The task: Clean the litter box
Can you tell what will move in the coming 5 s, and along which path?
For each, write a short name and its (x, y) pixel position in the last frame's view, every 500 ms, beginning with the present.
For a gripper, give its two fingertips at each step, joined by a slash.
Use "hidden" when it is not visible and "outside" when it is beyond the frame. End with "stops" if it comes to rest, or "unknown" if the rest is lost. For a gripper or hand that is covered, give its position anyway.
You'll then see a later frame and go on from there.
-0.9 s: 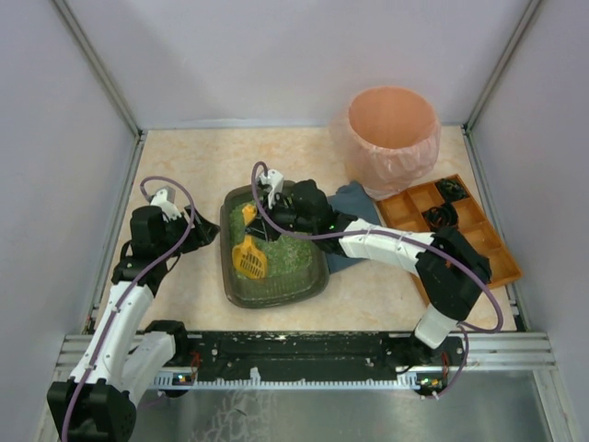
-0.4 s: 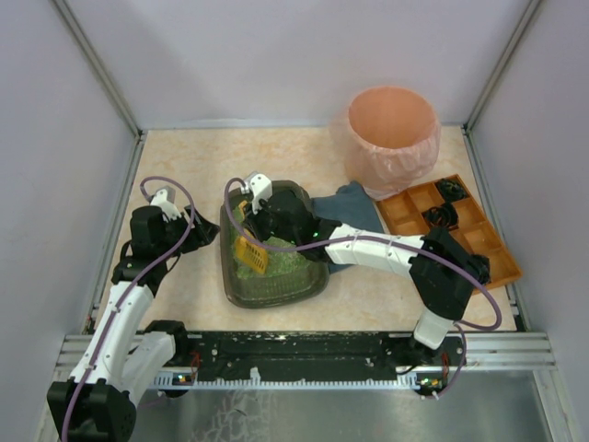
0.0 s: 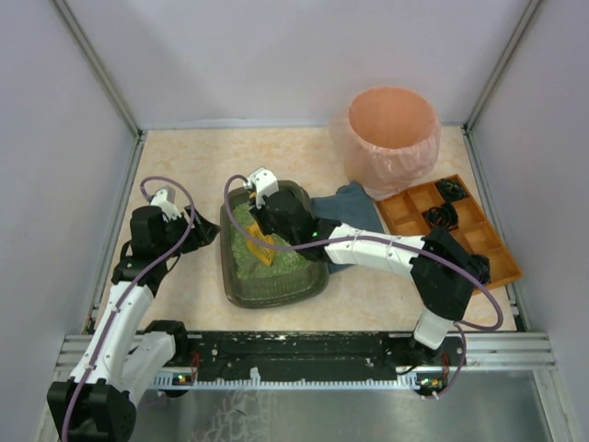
yellow slotted litter scoop: (259, 236) (279, 222) (280, 224) (280, 226) (281, 228) (283, 219) stops
robot's left gripper: (200, 233)/(218, 227) (206, 234)/(222, 229) (214, 244)/(228, 238) (228, 260)/(241, 254) (230, 265)/(245, 258) (216, 250)/(235, 243) (206, 239)/(228, 237) (201, 236)/(223, 234) (196, 236)/(224, 234) stops
robot's right gripper: (256, 211)/(259, 209) (270, 199)/(273, 197) (274, 202)/(277, 200) (275, 205)/(278, 204) (275, 205)/(278, 203) (279, 195)/(282, 194) (280, 197)/(283, 195) (273, 206)/(280, 202) (282, 199)/(304, 186) (350, 232)/(378, 231) (379, 233)/(409, 236)

